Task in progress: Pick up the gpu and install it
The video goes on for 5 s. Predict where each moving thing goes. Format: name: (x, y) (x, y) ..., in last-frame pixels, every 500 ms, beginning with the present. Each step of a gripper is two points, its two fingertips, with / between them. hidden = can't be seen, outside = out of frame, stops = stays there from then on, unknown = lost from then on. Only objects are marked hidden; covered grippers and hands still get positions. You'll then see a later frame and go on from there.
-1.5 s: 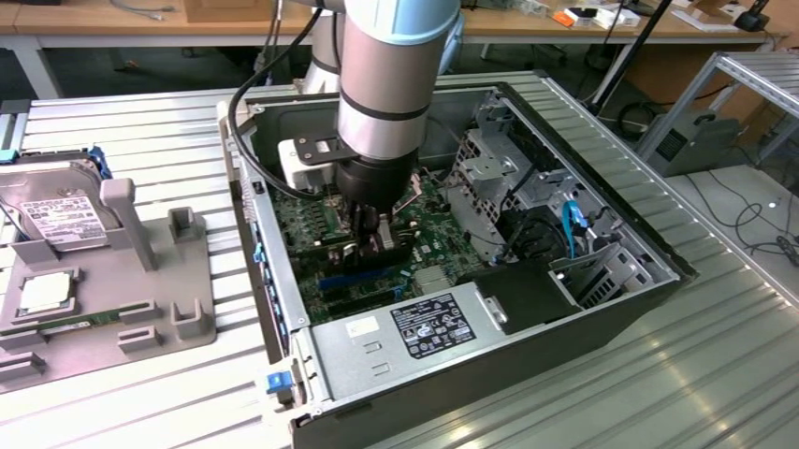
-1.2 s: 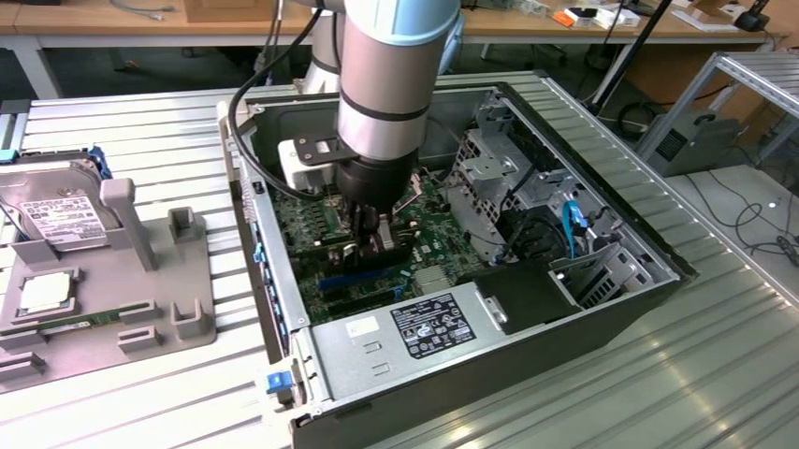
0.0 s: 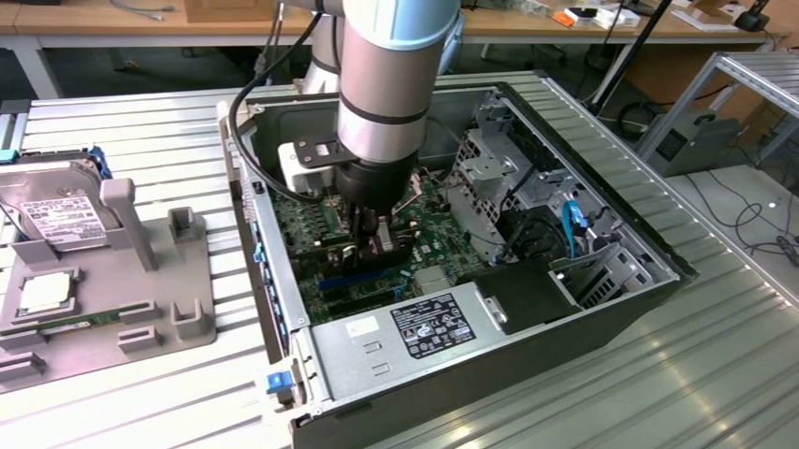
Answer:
gripper: (357, 250)/(362, 261) (356, 249)/(360, 260) (355, 249)/(360, 260) (355, 249)/(360, 260) (355, 250)/(360, 261) (355, 251)/(360, 262) (355, 252)/(359, 263) (353, 247)/(361, 268) (350, 234)/(366, 276) (351, 221)/(368, 264) (355, 215)/(362, 232)

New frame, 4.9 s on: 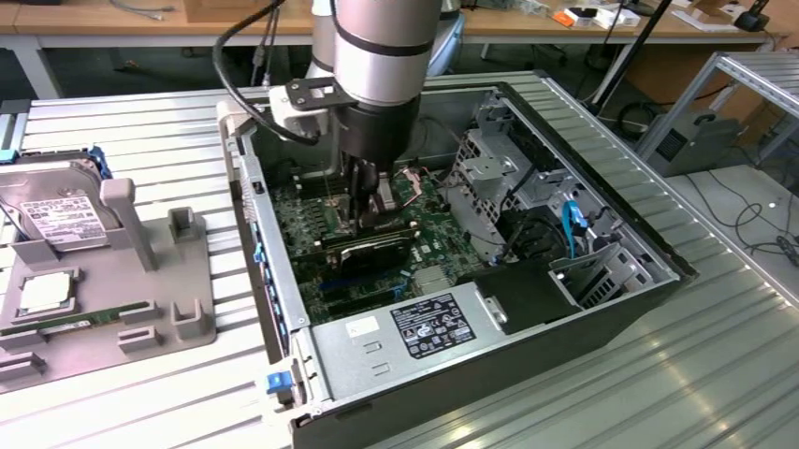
gripper: (354, 216)/(363, 238) (358, 216)/(358, 217) (358, 216)/(358, 217) (342, 230)/(342, 231) (336, 241)/(337, 242) (334, 245)/(334, 245) (331, 247)/(331, 247) (329, 248)/(329, 249) (324, 253)/(324, 253) (325, 256)/(325, 257) (325, 259)/(325, 260)

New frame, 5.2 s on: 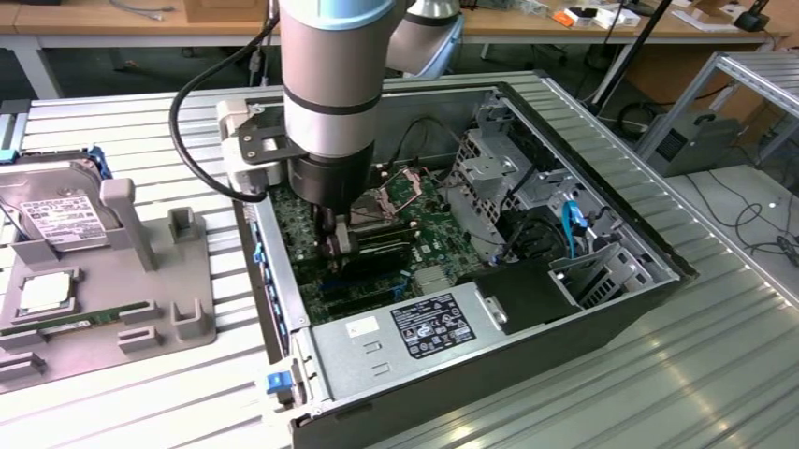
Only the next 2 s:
gripper: (325, 260)/(325, 260) (332, 249)/(332, 250) (362, 242)/(362, 243) (389, 237)/(389, 237) (408, 229)/(408, 229)

